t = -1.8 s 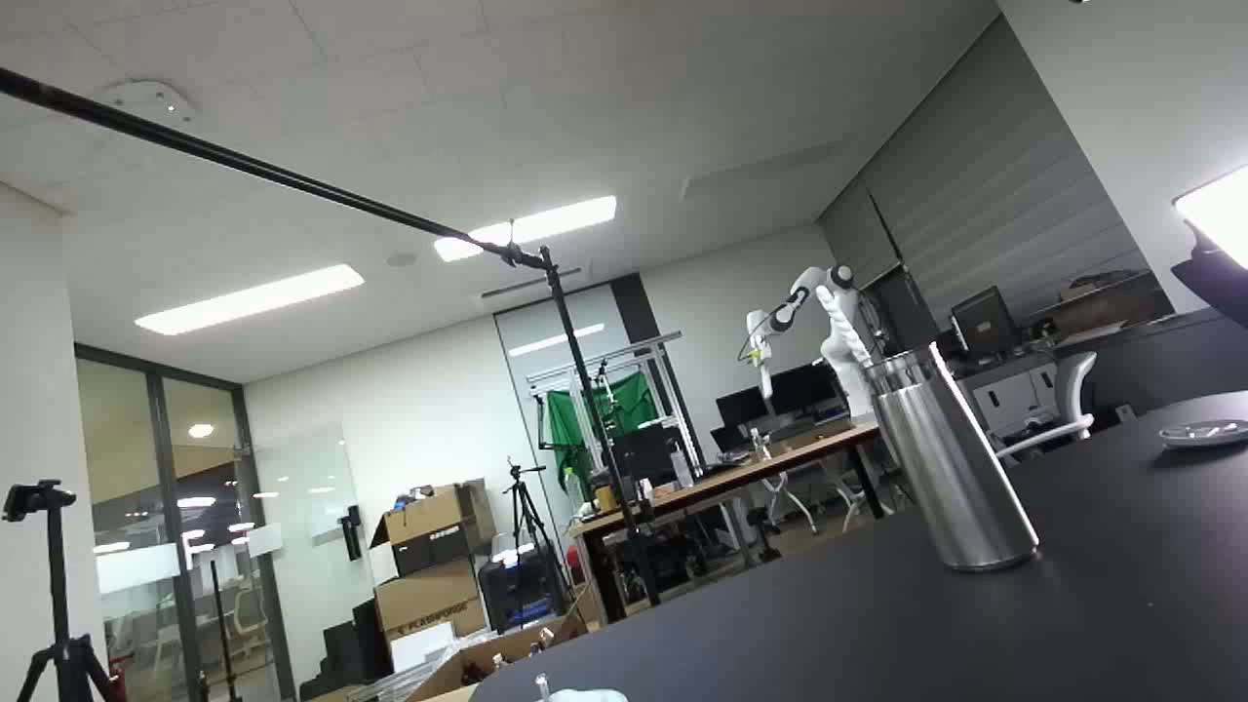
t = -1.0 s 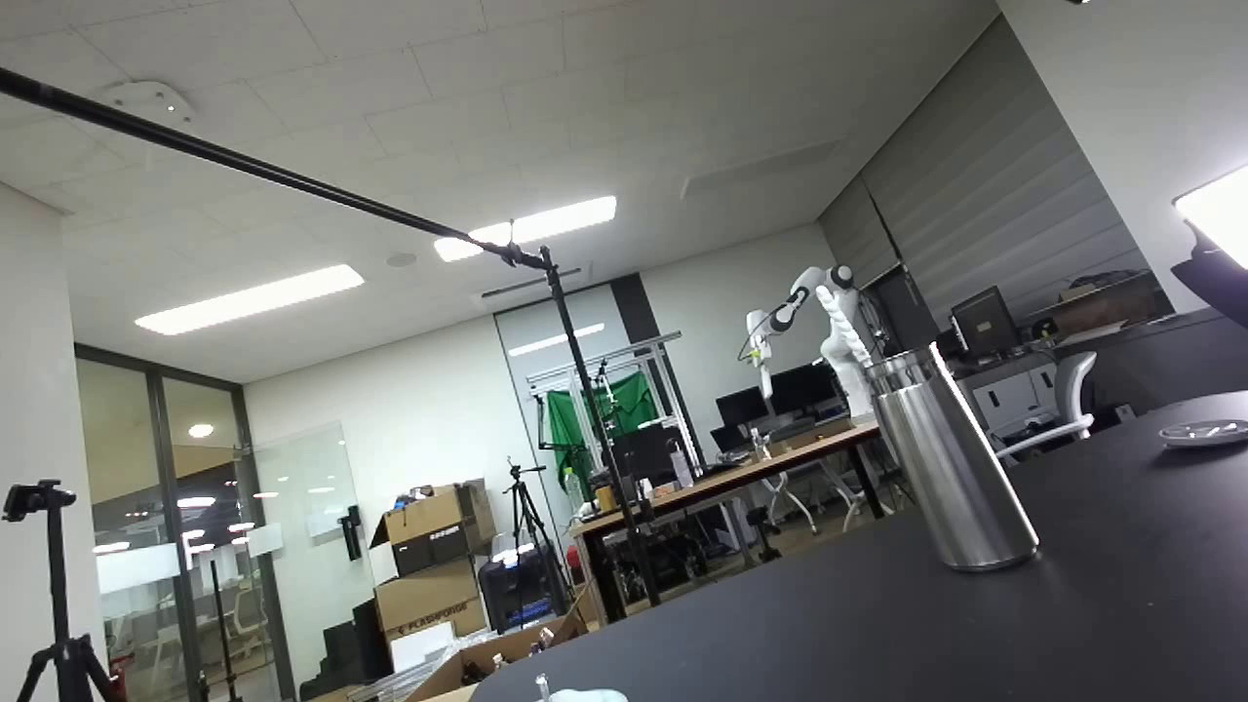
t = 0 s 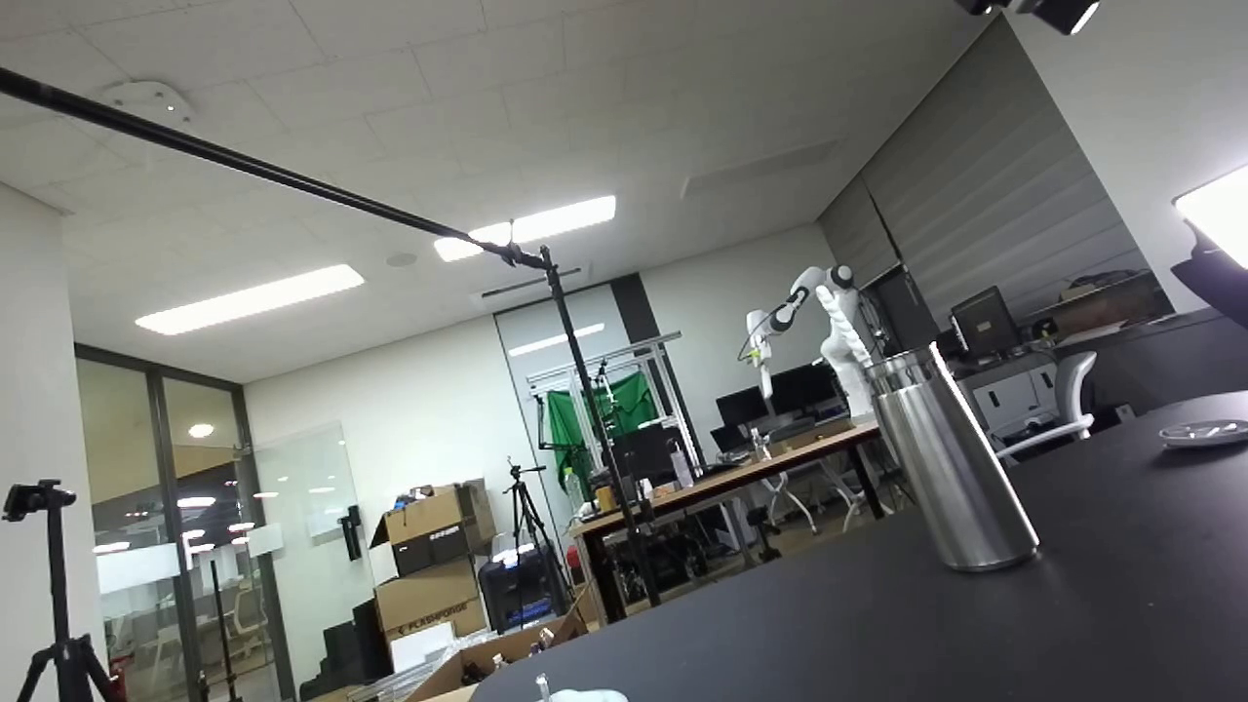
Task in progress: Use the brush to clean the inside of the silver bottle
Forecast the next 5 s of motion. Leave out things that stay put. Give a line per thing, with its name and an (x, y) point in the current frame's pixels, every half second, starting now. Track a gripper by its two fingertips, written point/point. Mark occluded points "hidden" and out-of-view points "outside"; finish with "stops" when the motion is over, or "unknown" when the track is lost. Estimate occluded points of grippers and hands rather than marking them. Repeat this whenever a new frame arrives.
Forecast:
gripper: outside/(1088, 14) (1113, 27)/(1035, 63) (1051, 82)/(981, 90) (1049, 81)/(980, 89) (1049, 81)/(980, 89) (1022, 119)/(957, 130) (947, 193)/(884, 213) (897, 234)/(836, 264) (861, 270)/(801, 298) (859, 289)/(798, 317) (852, 312)/(815, 329)

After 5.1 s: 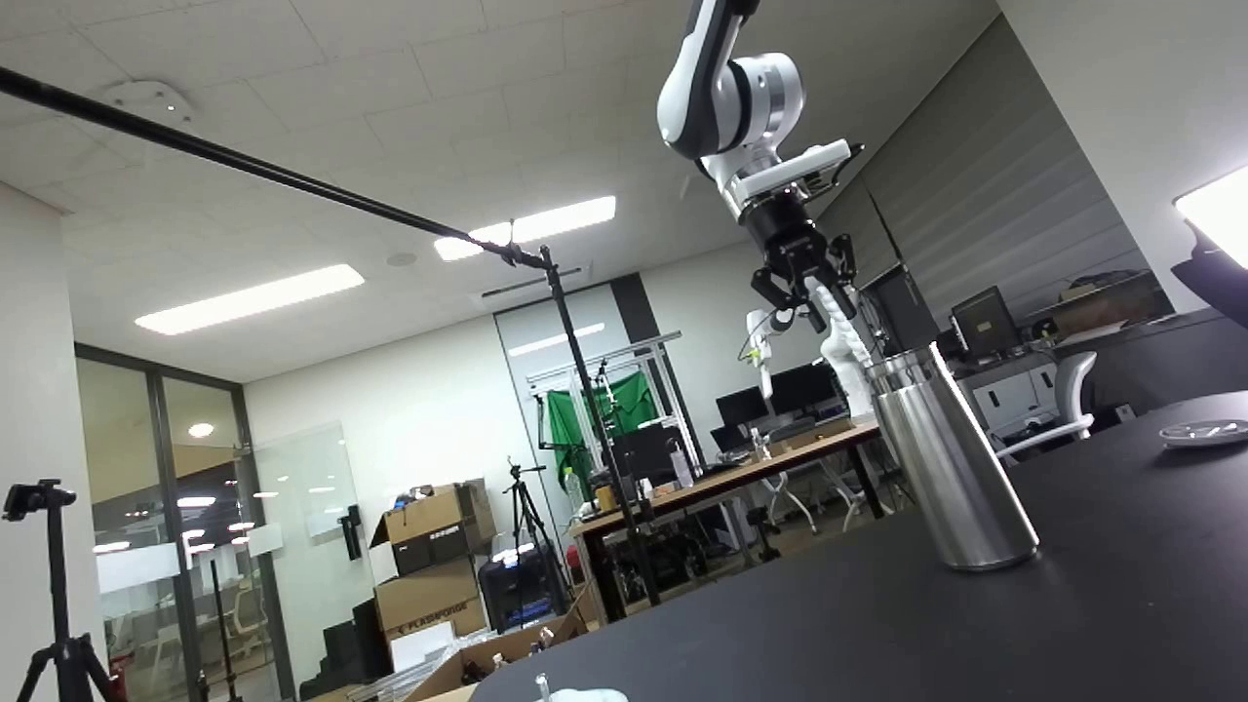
white bottle brush with blue sponge: (899, 415) (908, 406) (903, 347) (893, 267) (929, 309) (943, 350) (935, 371) (927, 393) (913, 378) (906, 360) (910, 359)
gripper: (850, 317)/(821, 330) (866, 311)/(855, 316) (872, 246)/(861, 249) (868, 151)/(857, 153) (916, 198)/(906, 199) (940, 263)/(929, 265) (926, 287)/(916, 289) (901, 296)/(891, 298) (896, 295)/(887, 297) (861, 211)/(852, 212) (878, 232)/(869, 233)

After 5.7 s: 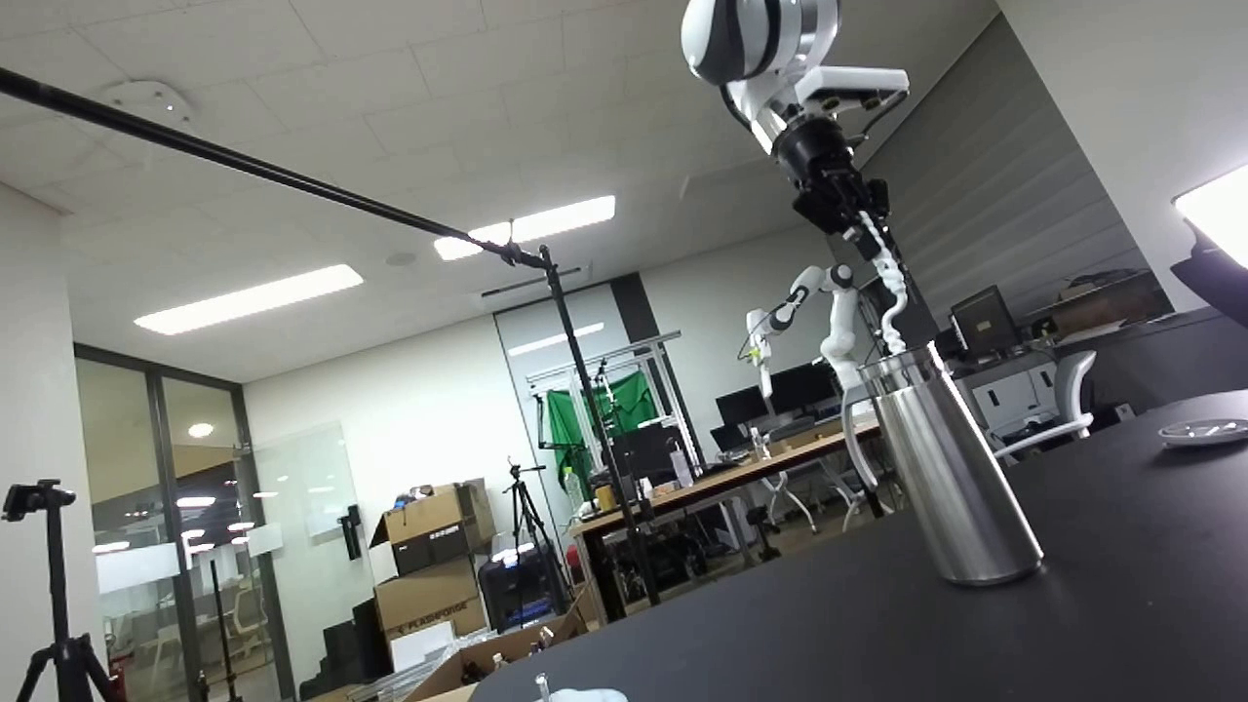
white bottle brush with blue sponge: (915, 357) (919, 334) (945, 365) (943, 297) (939, 265) (960, 313) (980, 360) (967, 301) (952, 242) (953, 247) (968, 297)
silver bottle: (946, 468) (960, 465) (977, 463) (1011, 456) (1028, 452) (1028, 452) (1028, 452) (1048, 449) (1065, 447) stops
gripper: (883, 255)/(875, 256) (866, 175)/(857, 176) (912, 269)/(903, 270) (905, 199)/(897, 200) (881, 114)/(873, 115) (914, 219)/(905, 220) (941, 267)/(932, 268) (924, 202)/(916, 202) (908, 127)/(899, 127) (906, 127)/(898, 127) (922, 196)/(914, 197)

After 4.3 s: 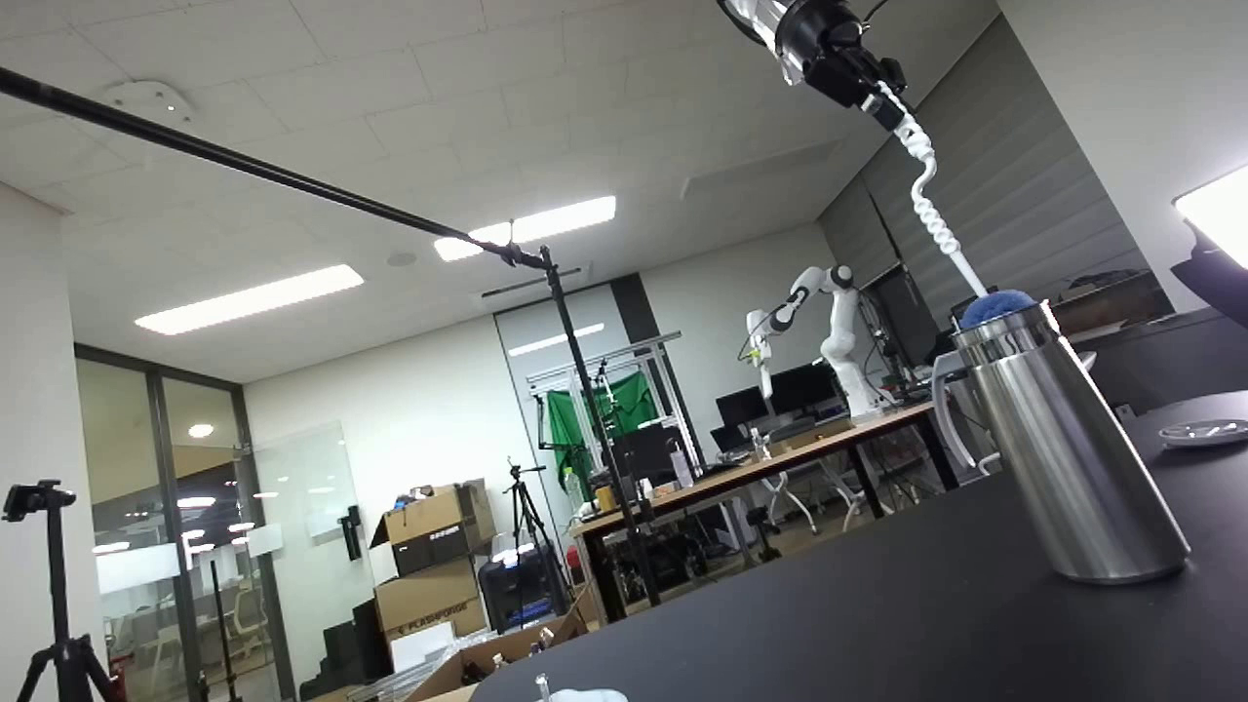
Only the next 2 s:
white bottle brush with blue sponge: (950, 234) (957, 264) (981, 335) (1007, 380) (1004, 394)
gripper: (906, 124)/(897, 124) (912, 155)/(904, 155) (939, 233)/(930, 233) (959, 244)/(941, 245) (966, 196)/(919, 197)

